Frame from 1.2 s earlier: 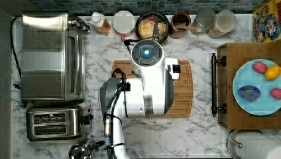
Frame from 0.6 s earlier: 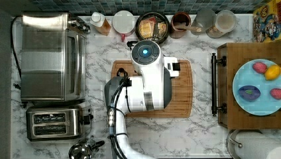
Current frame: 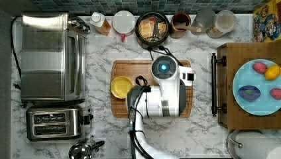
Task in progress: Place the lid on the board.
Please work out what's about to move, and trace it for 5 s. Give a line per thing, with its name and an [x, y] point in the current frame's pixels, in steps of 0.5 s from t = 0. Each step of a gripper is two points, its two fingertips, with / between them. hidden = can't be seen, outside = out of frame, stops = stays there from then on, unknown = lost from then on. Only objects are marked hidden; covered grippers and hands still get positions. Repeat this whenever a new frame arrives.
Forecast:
gripper: [175, 87]/[169, 80] [183, 99]/[178, 92] [185, 100]/[179, 92] [186, 92]/[181, 85] [184, 92]/[180, 85] [188, 90]/[179, 75] [186, 93]/[176, 78] [183, 92]/[173, 77] stops

